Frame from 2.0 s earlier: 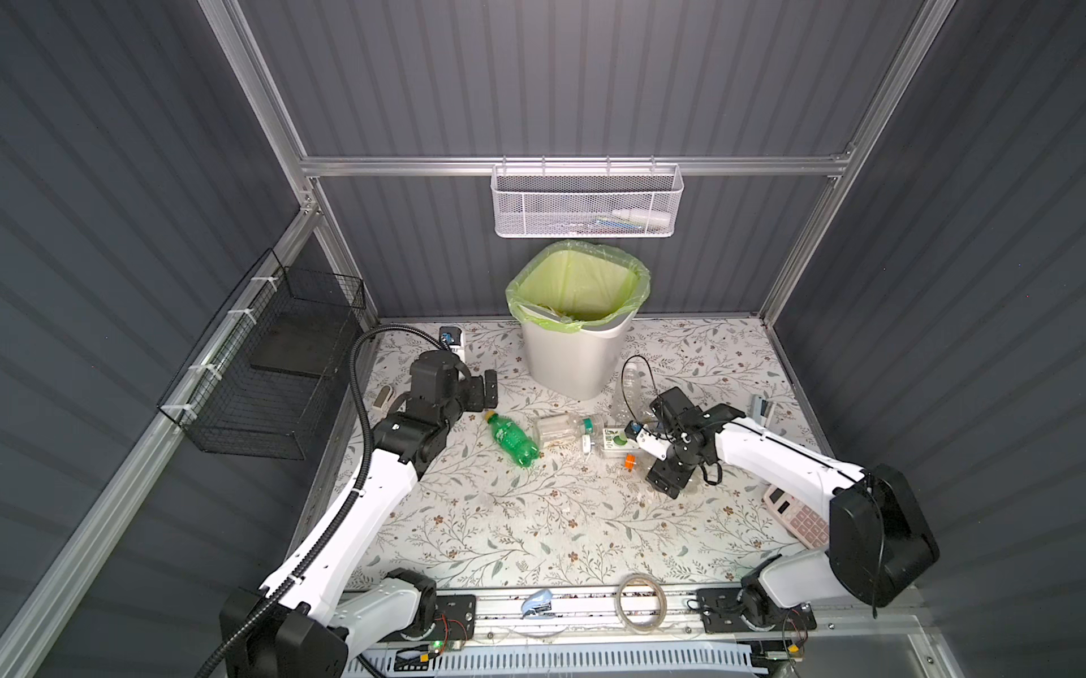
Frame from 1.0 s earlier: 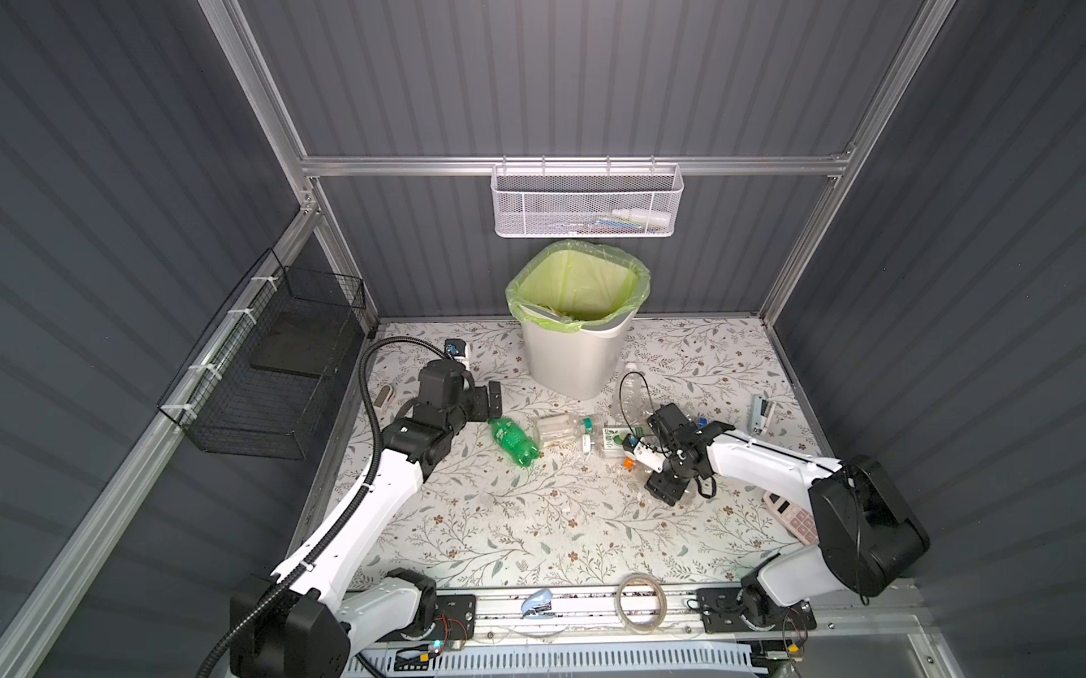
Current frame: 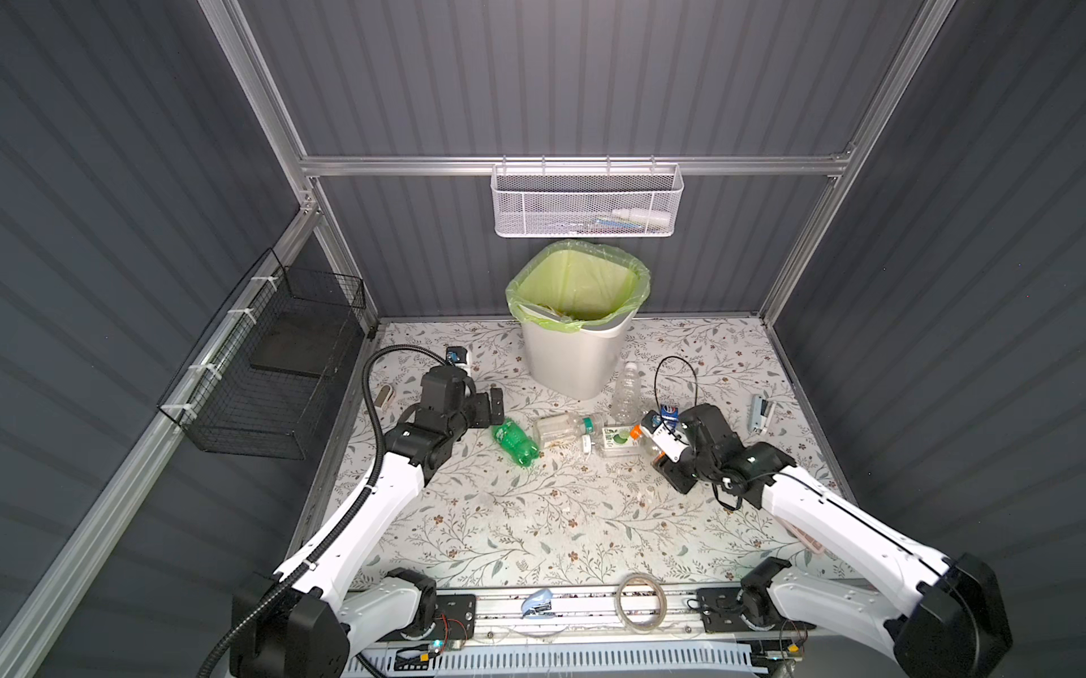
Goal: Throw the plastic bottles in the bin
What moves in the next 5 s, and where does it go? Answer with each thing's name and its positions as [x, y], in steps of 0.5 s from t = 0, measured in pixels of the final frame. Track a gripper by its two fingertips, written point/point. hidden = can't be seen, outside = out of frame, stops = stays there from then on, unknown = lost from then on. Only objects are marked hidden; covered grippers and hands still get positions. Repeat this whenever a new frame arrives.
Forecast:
orange-capped bottle: [662, 454] [674, 407] [726, 355] [682, 231] [599, 298] [582, 312] stops
robot's left gripper: [455, 394]/[500, 393] [460, 399]/[503, 397] [461, 403]/[503, 400] [463, 415]/[502, 407] [466, 422]/[506, 413] [478, 434]/[514, 421] [492, 443]/[526, 425] [494, 447]/[525, 431] [499, 445]/[521, 433] [498, 439]/[518, 430] [490, 435]/[511, 429]
robot's right gripper: [656, 463]/[670, 447] [662, 417]/[682, 405] [717, 389]/[742, 383] [636, 220]/[675, 207] [643, 271]/[688, 260] [666, 312]/[708, 307] [693, 360]/[732, 366] [697, 370]/[734, 379] [695, 374]/[730, 384] [691, 388]/[724, 396] [688, 394]/[719, 402]

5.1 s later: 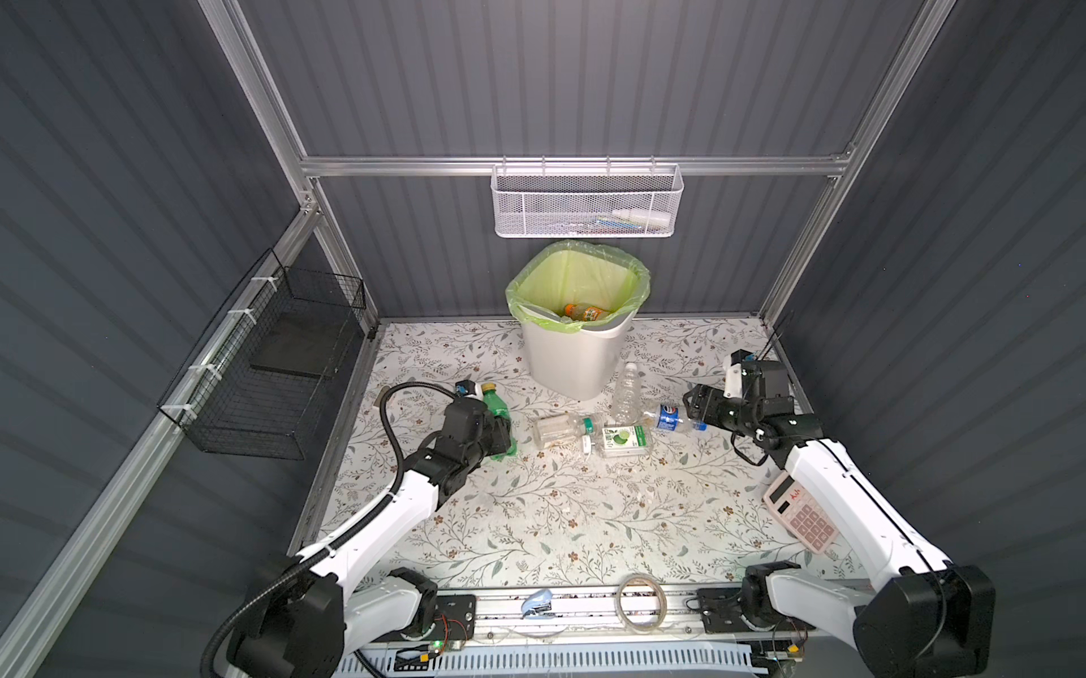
green soda bottle: [499, 420] [487, 403] [509, 298] [546, 250] [569, 309] stops
robot's left gripper: [488, 427]/[508, 423] [478, 410]/[499, 409] [476, 355]/[499, 360] [540, 222]/[585, 231] [484, 258]/[536, 268] [468, 348]/[515, 358] [461, 379]/[507, 390] [463, 383]/[509, 394] [465, 384]/[510, 395] [469, 386]/[513, 397] [477, 385]/[520, 397]
robot's right gripper: [686, 395]/[717, 403] [680, 404]/[709, 412] [681, 409]/[711, 418] [675, 407]/[704, 416] [672, 419]/[704, 423] [665, 417]/[695, 403] [670, 431]/[692, 406] [664, 425]/[681, 400] [661, 422]/[674, 403] [663, 425]/[674, 411] [665, 416]/[680, 404]

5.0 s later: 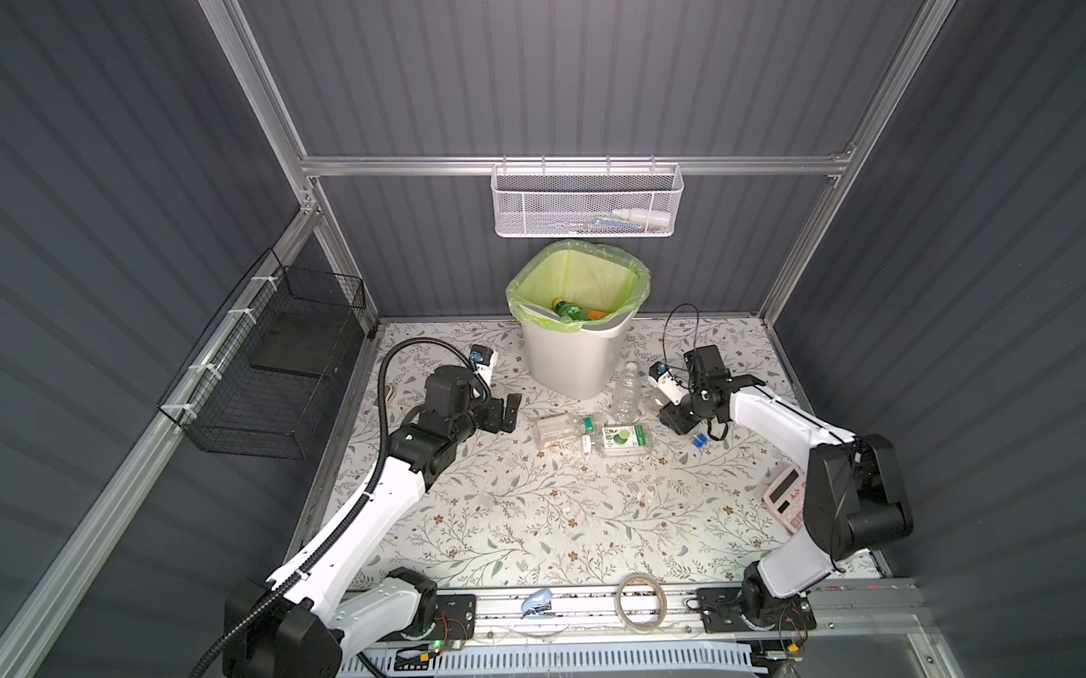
blue-label water bottle: [679, 420] [697, 407] [721, 393] [745, 347] [584, 293] hidden hidden hidden hidden hidden hidden
robot's left gripper: [477, 385]/[520, 397] [480, 391]/[522, 402] [482, 397]/[524, 407] [483, 396]/[524, 406] [482, 399]/[524, 407] [495, 407]/[534, 419] [528, 411]/[561, 435] [545, 415]/[568, 445] [548, 422]/[568, 453] [551, 412]/[567, 437] [552, 421]/[564, 440]
robot's right gripper: [665, 417]/[679, 405] [682, 397]/[703, 390] [710, 391]/[732, 386] [725, 355]/[750, 347] [612, 262]/[646, 250] [657, 271]/[699, 263] [685, 345]/[723, 349] [686, 368]/[720, 373] [685, 376]/[716, 381] stops

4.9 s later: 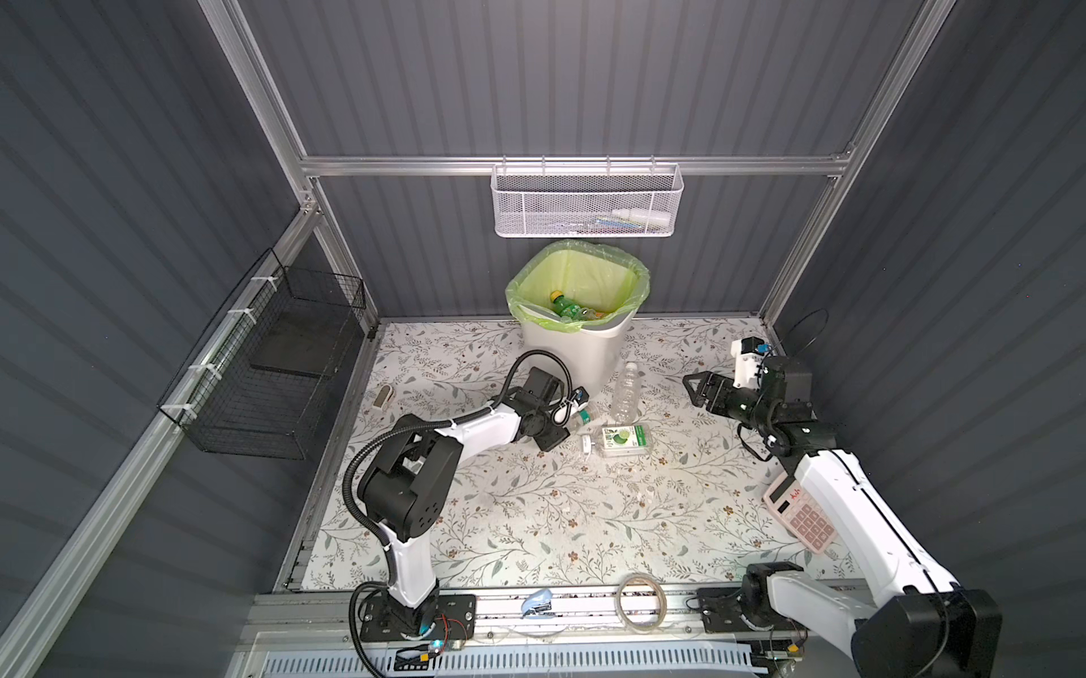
clear bottle with teal neck band: [562, 425] [555, 427] [541, 412] [528, 388] [494, 349] [548, 237] [600, 305] [599, 317] [599, 317] [599, 316] [592, 309]
robot's left gripper: [553, 419]/[565, 438] [543, 423]/[556, 441] [528, 411]/[546, 427] [511, 390]/[533, 406] [481, 349]/[510, 365] [533, 167]/[589, 199] [537, 246]/[583, 269] [487, 258]/[538, 276] [553, 281]/[593, 309] [574, 288]/[606, 322] [575, 272]/[609, 302]
robot's right gripper: [686, 378]/[714, 384] [681, 386]/[707, 393] [677, 405]/[707, 413] [675, 404]/[713, 409] [675, 399]/[710, 404] [673, 401]/[704, 406] [669, 411]/[700, 416] [652, 404]/[681, 413] [647, 386]/[676, 395] stops

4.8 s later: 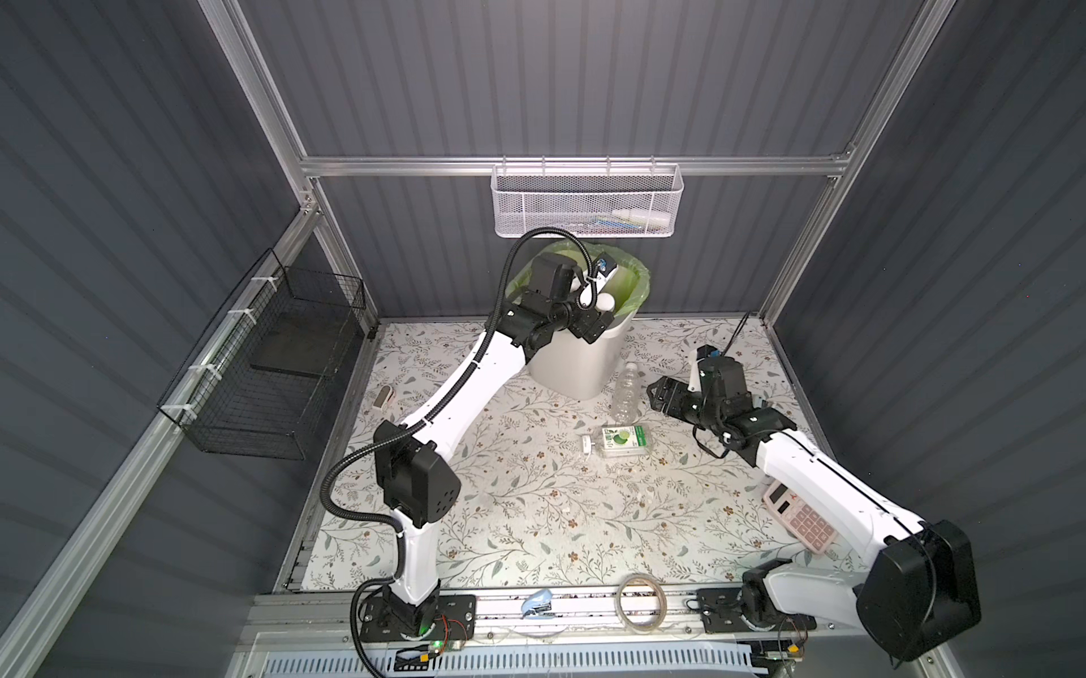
clear bottle with teal neck band: [599, 312] [582, 305] [565, 298] stops
clear white-capped bottle: [630, 393] [630, 393] [630, 393] [630, 393] [630, 393] [632, 393] [650, 390] [681, 387] [727, 386] [683, 287] [604, 268]
robot's left gripper: [576, 281]/[609, 313] [558, 262]/[594, 285] [536, 254]/[574, 274] [505, 254]/[551, 276] [464, 348]/[512, 364] [458, 368]/[506, 380] [468, 381]/[513, 393] [485, 386]/[527, 401] [502, 392]/[541, 408] [521, 397]/[559, 418] [539, 410]/[574, 437]
robot's right gripper: [650, 387]/[679, 396] [648, 386]/[678, 395] [647, 388]/[676, 397] [636, 387]/[666, 398] [622, 383]/[650, 393] [625, 388]/[645, 395] [640, 388]/[659, 395] [670, 393]/[689, 400] [714, 399]/[733, 402] [702, 289]/[722, 290] [621, 284]/[653, 287]

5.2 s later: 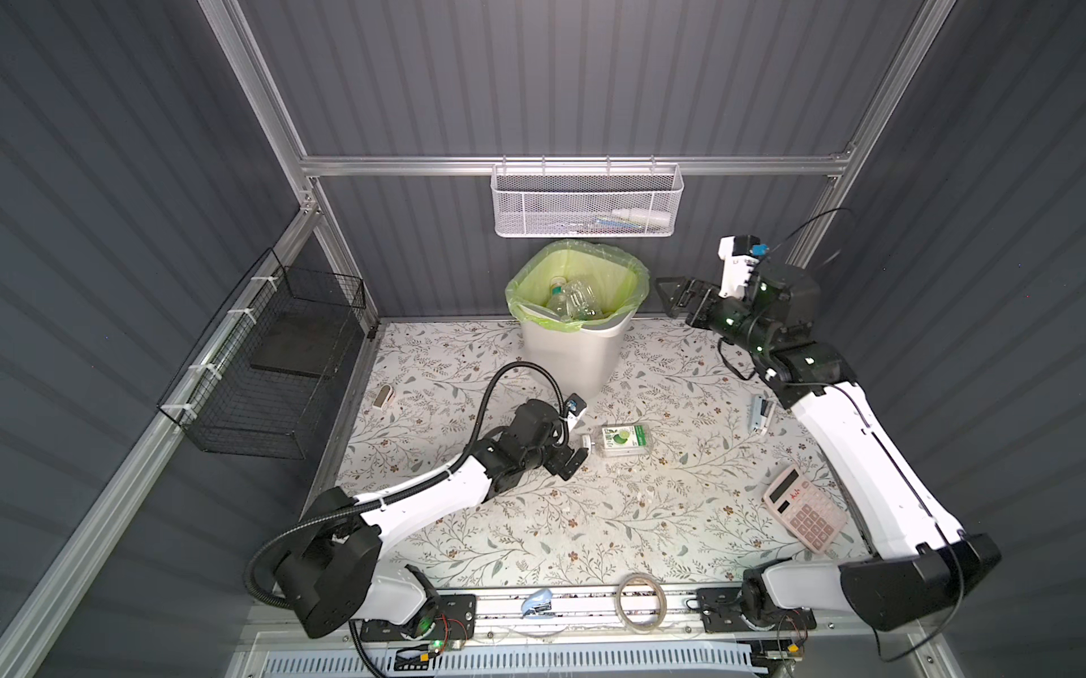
bottle with lime label: [618, 439] [618, 439] [619, 441] [618, 446] [613, 450] [607, 454] [570, 443] [518, 407] [556, 306] [612, 278] [609, 307]
robot's left gripper: [554, 420]/[586, 451] [599, 421]/[623, 456] [626, 421]/[643, 458] [626, 432]/[637, 463] [624, 437]/[632, 463] [610, 442]/[620, 467] [567, 429]/[588, 451] [504, 393]/[535, 406] [556, 180]/[600, 205] [559, 256]/[601, 280] [462, 270]/[514, 278]
robot's right gripper: [654, 286]/[689, 290] [703, 348]/[738, 360] [710, 362]/[744, 375] [708, 367]/[740, 381] [707, 368]/[738, 383] [701, 378]/[731, 394] [676, 395]/[705, 408] [649, 416]/[681, 424] stops

